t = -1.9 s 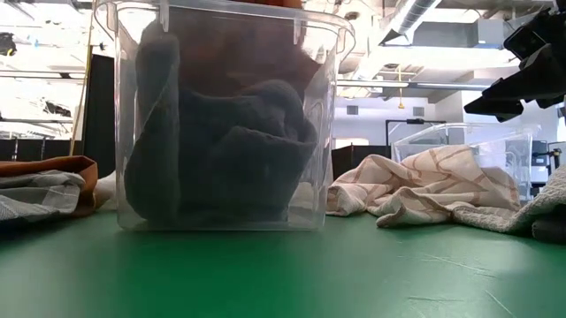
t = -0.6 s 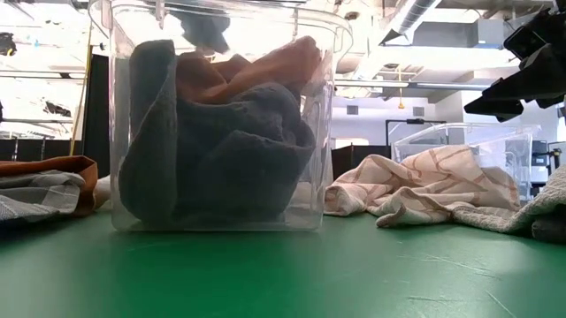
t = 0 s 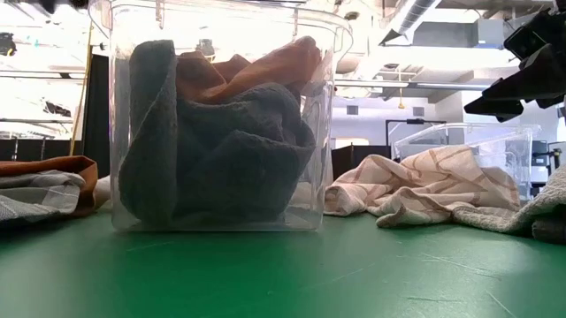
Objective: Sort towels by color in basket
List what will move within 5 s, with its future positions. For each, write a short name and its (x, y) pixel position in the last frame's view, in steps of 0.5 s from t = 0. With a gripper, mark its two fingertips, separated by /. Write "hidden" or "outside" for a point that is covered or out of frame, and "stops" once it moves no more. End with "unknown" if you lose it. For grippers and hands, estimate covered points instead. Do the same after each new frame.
orange towel: (48, 178) (48, 178) (50, 178) (50, 174) (52, 151) (54, 128) (55, 119) (56, 130) (57, 140) stops
gray plaid towel: (35, 198) (36, 198) (37, 198) (39, 196) (45, 187) (52, 177) (57, 174) (58, 179) (58, 184) stops
robot's left gripper: (45, 4)/outside outside (12, 111)/outside (57, 162)/(13, 172) (52, 164)/(40, 166) (69, 106)/(66, 106) (71, 111)/(61, 110) (73, 112)/(58, 111) (91, 127)/(62, 130) (84, 134)/(67, 135) (86, 131)/(72, 132)

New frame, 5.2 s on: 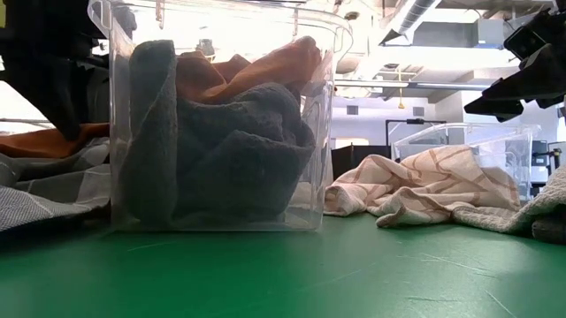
orange towel: (242, 85) (242, 85) (242, 85) (242, 85) (242, 85) (242, 87) (242, 96) (244, 108) (249, 111) stops
orange towel: (58, 144) (62, 87) (100, 39) (188, 18) (227, 23) (223, 40) (242, 65) (244, 83) (249, 81) stops
robot's left gripper: (88, 132)/(79, 133) (111, 60)/(111, 60) outside outside outside outside (224, 54)/(224, 54) (218, 110)/(215, 109) (217, 21)/(199, 3) (95, 43)/(53, 24) (8, 156)/outside

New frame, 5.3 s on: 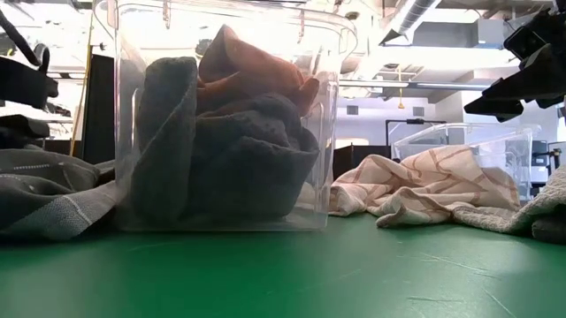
orange towel: (249, 111) (249, 111) (249, 111) (249, 111) (249, 112) (250, 122) (253, 142) (258, 170) (251, 164) (243, 159) (239, 155)
orange towel: (249, 76) (249, 76) (249, 76) (250, 77) (251, 85) (250, 103) (248, 122) hidden hidden hidden hidden
gray plaid towel: (57, 193) (57, 144) (70, 90) (146, 34) (207, 30) (219, 49) (232, 67) (235, 83) (228, 81) (222, 79) (220, 80)
clear plastic bin: (225, 117) (225, 117) (225, 117) (225, 117) (225, 117) (225, 117) (227, 117) (232, 117) (224, 117) (215, 117) (210, 117)
robot's left gripper: outside outside outside outside outside (261, 11)/(260, 11) (281, 133)/(281, 133) (264, 181)/(264, 180) (259, 184)/(255, 182) (258, 94)/(246, 79) (235, 27)/outside

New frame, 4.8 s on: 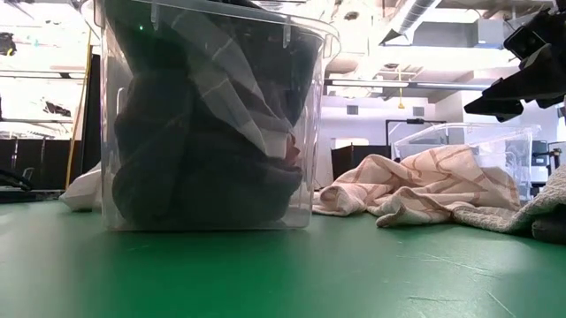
gray plaid towel: (218, 78) (223, 83) (226, 88) stops
robot's left gripper: (249, 43)/(231, 20) (236, 79)/(205, 60) (237, 149)/(217, 141) (244, 110)/(224, 97) (208, 25)/(187, 4) (140, 24)/(120, 11) (107, 61)/(87, 51) (94, 113)/(73, 105) (97, 135)/(77, 130) (102, 133)/(83, 128) (102, 133)/(83, 128)
robot's right gripper: (483, 95)/(464, 109) (483, 95)/(464, 109) (483, 95)/(464, 109) (483, 95)/(464, 109) (483, 95)/(464, 109) (483, 97)/(464, 107) (470, 85)/(452, 86) (464, 6)/(448, 29) outside/(419, 9) (357, 107)/(359, 106) (393, 195)/(390, 189)

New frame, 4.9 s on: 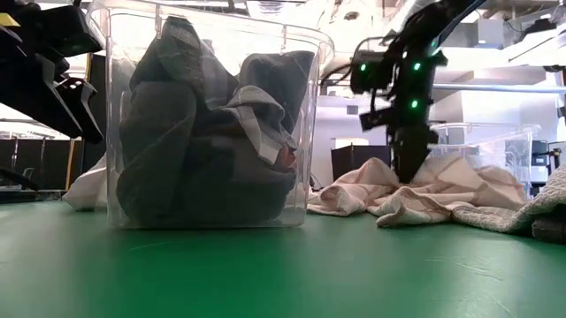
cream checked towel: (421, 191) (418, 194) (407, 177) (394, 131) (401, 101) (421, 97) (439, 118) (442, 152) (434, 161) (422, 161) (416, 162)
clear plastic bin: (466, 166) (466, 166) (466, 166) (466, 166) (466, 166) (466, 166) (466, 166) (464, 165) (457, 163) (443, 160) (437, 159)
robot's right gripper: (397, 184)/(394, 179) (395, 229)/(389, 221) (376, 177)/(375, 176) (384, 92)/(385, 91) (425, 30)/(427, 28) (443, 25)/(446, 22) (435, 76)/(436, 72) (458, 148)/(459, 146) (433, 164)/(435, 164) (414, 158)/(416, 160) (417, 141)/(423, 145)

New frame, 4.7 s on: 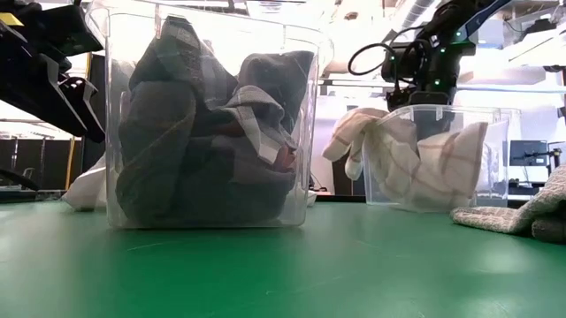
cream checked towel: (417, 161) (416, 163) (416, 163) (412, 162) (410, 161) (416, 157) (423, 160) (424, 169) stops
robot's right gripper: (414, 157)/(418, 162) (407, 122)/(414, 126) (366, 96)/(368, 102) (355, 109)/(359, 114) (355, 126)/(356, 127) (375, 96)/(376, 96) (424, 120)/(424, 120) (442, 183)/(442, 182) (421, 151)/(422, 151) (390, 126)/(392, 127) (386, 139)/(388, 138)

